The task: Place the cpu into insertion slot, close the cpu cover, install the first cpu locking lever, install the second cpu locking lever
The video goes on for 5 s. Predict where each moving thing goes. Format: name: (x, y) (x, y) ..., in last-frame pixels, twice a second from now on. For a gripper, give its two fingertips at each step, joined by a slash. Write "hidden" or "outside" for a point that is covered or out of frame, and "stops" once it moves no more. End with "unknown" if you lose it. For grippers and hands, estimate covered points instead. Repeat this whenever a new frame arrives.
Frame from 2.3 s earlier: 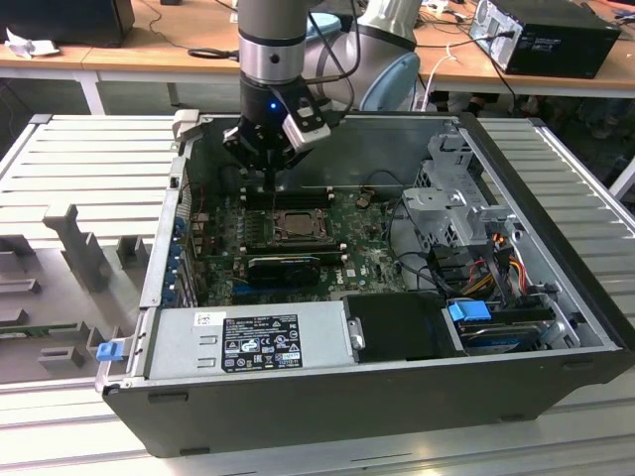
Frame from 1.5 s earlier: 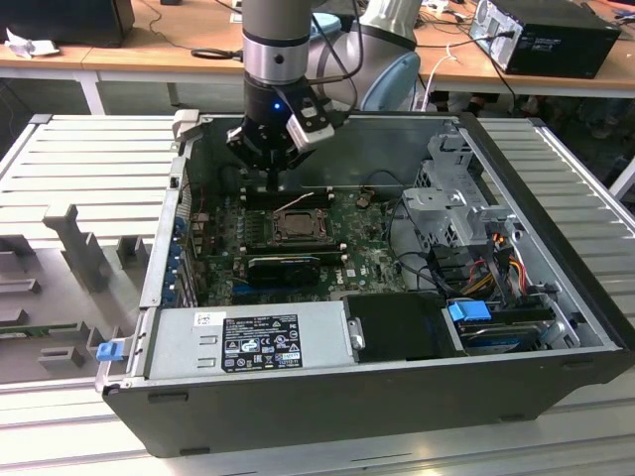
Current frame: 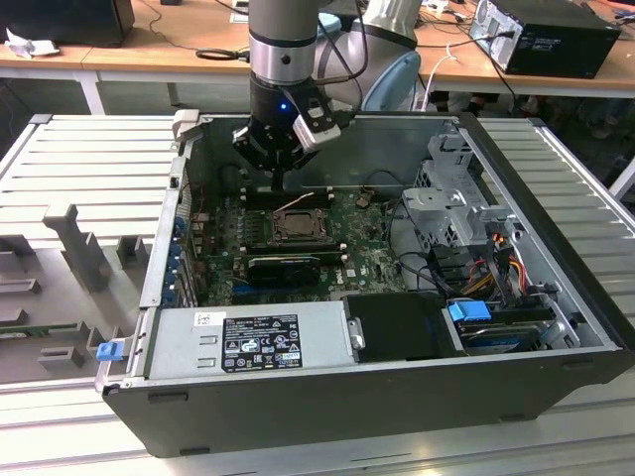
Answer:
gripper: (277, 190)/(277, 190) (279, 190)/(279, 190) (281, 190)/(280, 190) (283, 190)/(282, 190) (286, 190)/(285, 190) (289, 190)/(289, 190) (291, 190)/(291, 190) (292, 191)/(291, 191) (292, 192)/(291, 192) (296, 196)/(296, 196) (299, 196)/(299, 196)

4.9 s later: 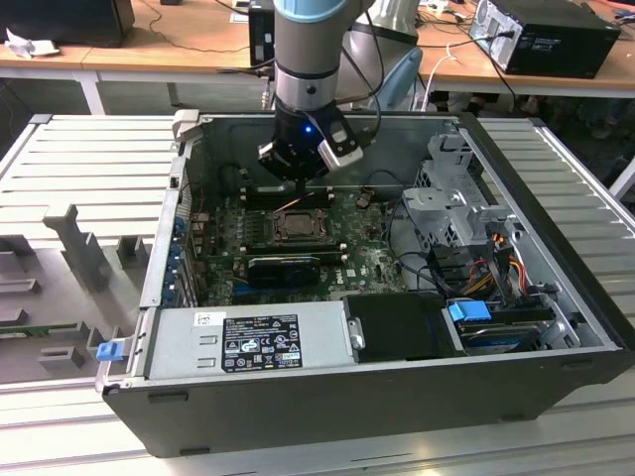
gripper: (299, 196)/(299, 196) (300, 195)/(300, 195) (304, 198)/(304, 198) (305, 202)/(305, 202) (306, 206)/(306, 206) stops

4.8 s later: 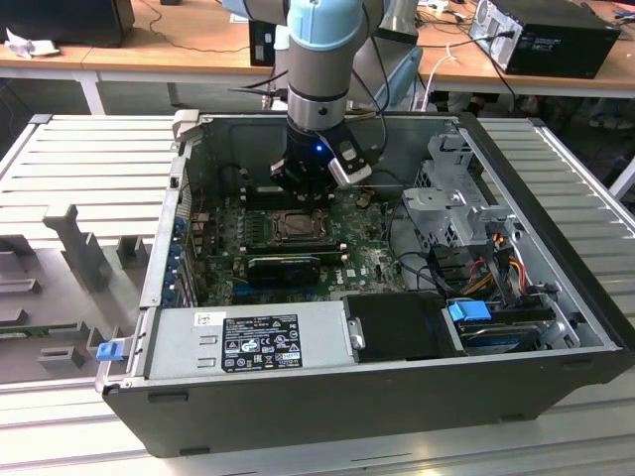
gripper: (308, 210)/(308, 210) (309, 201)/(308, 201) (309, 202)/(309, 202) (309, 204)/(309, 204) (309, 205)/(309, 205) (310, 208)/(309, 208) (310, 213)/(310, 213) (311, 208)/(311, 208) (313, 217)/(312, 217) (307, 220)/(306, 220) (307, 230)/(307, 230)

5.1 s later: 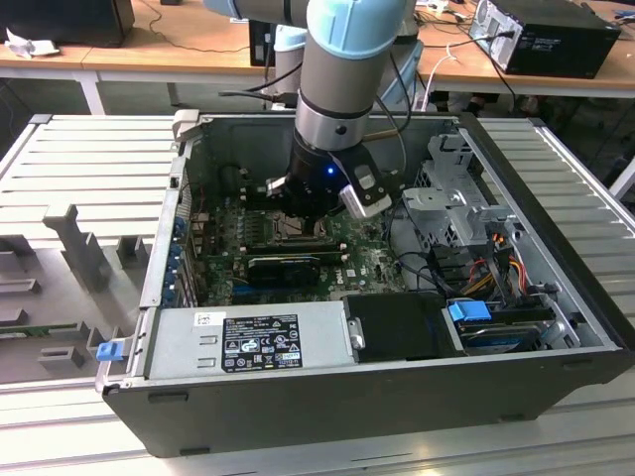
gripper: (307, 231)/(307, 231) (299, 230)/(298, 230) (293, 235)/(292, 235) (286, 238)/(286, 238) (280, 237)/(280, 237) (279, 241)/(279, 241) (276, 241)/(276, 241) stops

